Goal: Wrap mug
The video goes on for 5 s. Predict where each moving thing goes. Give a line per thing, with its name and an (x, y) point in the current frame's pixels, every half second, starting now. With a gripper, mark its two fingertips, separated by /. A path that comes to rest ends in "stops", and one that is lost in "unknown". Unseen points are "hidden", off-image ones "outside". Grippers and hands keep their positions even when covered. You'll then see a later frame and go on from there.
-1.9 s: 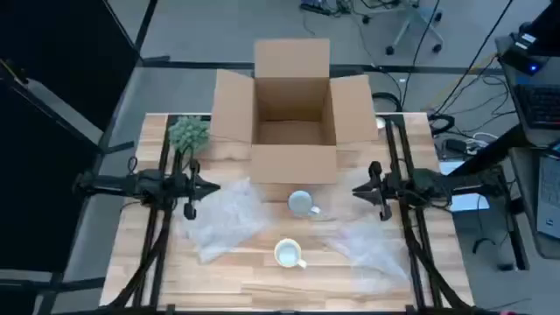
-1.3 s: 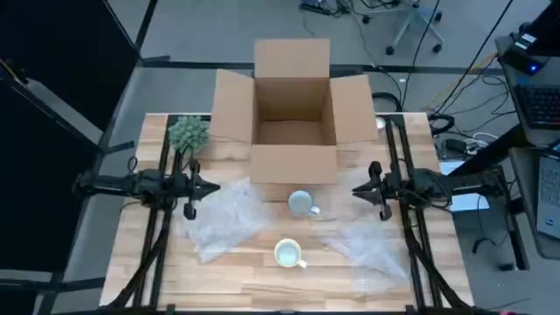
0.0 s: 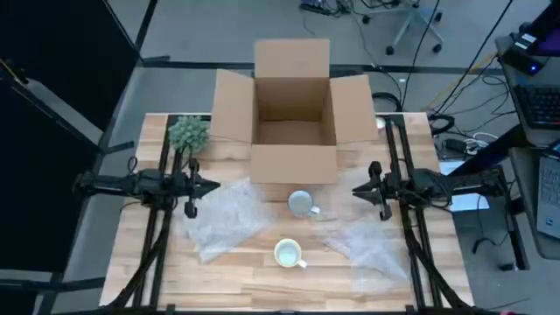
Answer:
clear bubble wrap sheet: (361, 229) (361, 229) (361, 229) (361, 229) (361, 229) (360, 230) (359, 236) (357, 242) stops
left gripper: (220, 184)/(220, 186) (219, 181)/(219, 183) (215, 175)/(215, 177) (216, 174)/(216, 176) (217, 176)/(217, 178) (218, 176)/(218, 178) (217, 175)/(217, 177) stops
right gripper: (352, 190)/(353, 194) (355, 185)/(355, 189) (366, 176)/(367, 180) (353, 204)/(354, 208) (356, 221)/(358, 223) (358, 234)/(359, 237) (352, 253)/(353, 255) (349, 280)/(352, 282) (347, 265)/(349, 266) (344, 249)/(346, 250) (346, 238)/(347, 240)

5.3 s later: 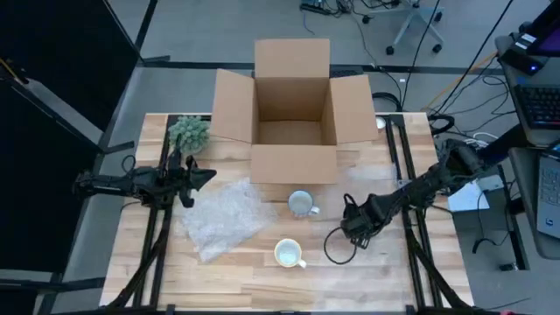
right gripper: (348, 234)/(350, 235) (342, 218)/(345, 225) (330, 208)/(334, 221) (306, 208)/(308, 221) (298, 204)/(299, 215) (301, 209)/(302, 213) (323, 219)/(324, 223) (352, 230)/(354, 234) (354, 228)/(356, 232) (356, 226)/(358, 230) (353, 225)/(359, 234)

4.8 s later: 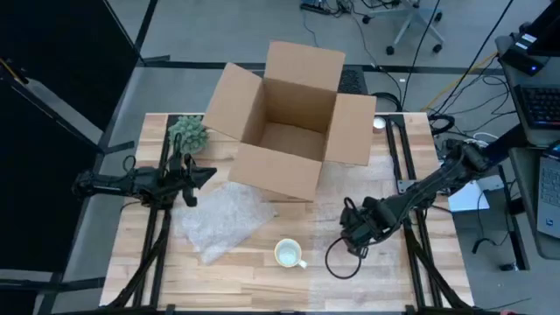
right gripper: (354, 223)/(360, 231) (352, 227)/(359, 239) (363, 255)/(371, 267) (348, 283)/(357, 295) (342, 297)/(350, 307) (341, 300)/(348, 309) (340, 303)/(346, 311) (341, 305)/(347, 310) (344, 305)/(348, 309) (347, 305)/(350, 307) (347, 299)/(350, 301)

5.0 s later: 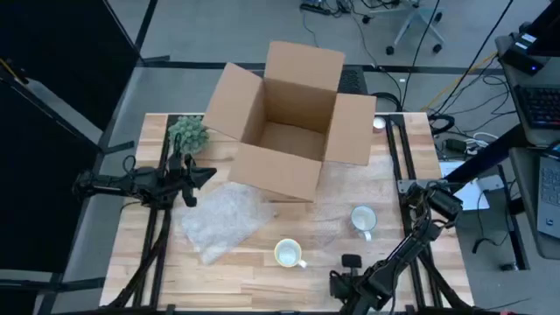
clear bubble wrap sheet: (355, 234) (355, 224) (356, 201) (358, 204) stops
left gripper: (217, 169)/(217, 171) (217, 169)/(217, 171) (217, 169)/(217, 171) (225, 170)/(225, 172) (232, 172)/(232, 174) (240, 173)/(240, 175) stops
right gripper: (347, 299)/(350, 301) (356, 267)/(359, 269) (368, 226)/(371, 227) (371, 216)/(374, 218) (374, 205)/(376, 208) (377, 195)/(379, 198) (367, 208)/(369, 210) (362, 215)/(364, 218) (363, 216)/(364, 219) (362, 214)/(364, 216) (364, 202)/(366, 205)

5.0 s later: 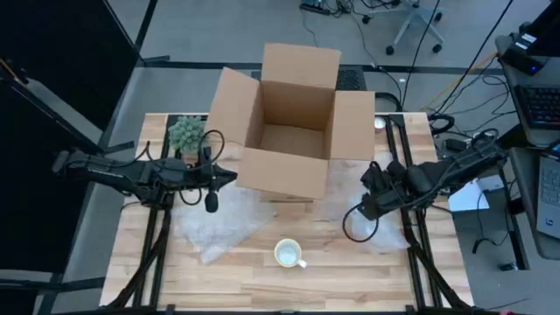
right gripper: (364, 202)/(366, 205) (361, 209)/(362, 212) (361, 214)/(363, 217) (364, 207)/(365, 210) (366, 200)/(367, 203) (381, 220)/(382, 222) (374, 225)/(376, 227) (368, 221)/(369, 224) (364, 219)/(366, 221) stops

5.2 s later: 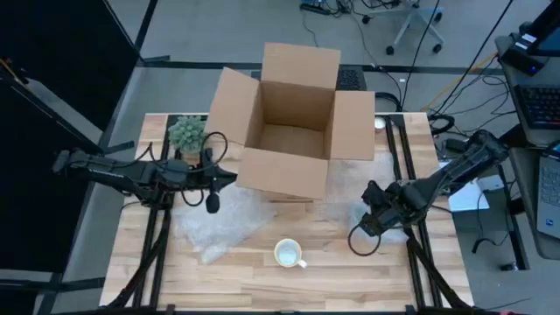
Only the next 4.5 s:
cardboard box: (291, 123) (291, 123) (291, 123) (291, 123) (291, 123) (290, 123) (289, 122) (288, 122) (283, 119) (274, 114)
left gripper: (240, 175)/(240, 177) (240, 175)/(240, 177) (241, 169)/(241, 171) (242, 164)/(243, 166) (243, 158)/(245, 161) (247, 158)/(248, 160) (250, 157)/(252, 160) (254, 157)/(255, 159) (249, 158)/(251, 160) (241, 158)/(243, 161)
right gripper: (366, 219)/(367, 221) (367, 221)/(369, 224) (354, 207)/(355, 210) (341, 193)/(341, 197) (327, 179)/(327, 183) (324, 178)/(324, 181) (321, 176)/(321, 179) (318, 174)/(318, 178) (312, 168)/(312, 171) (306, 157)/(306, 160)

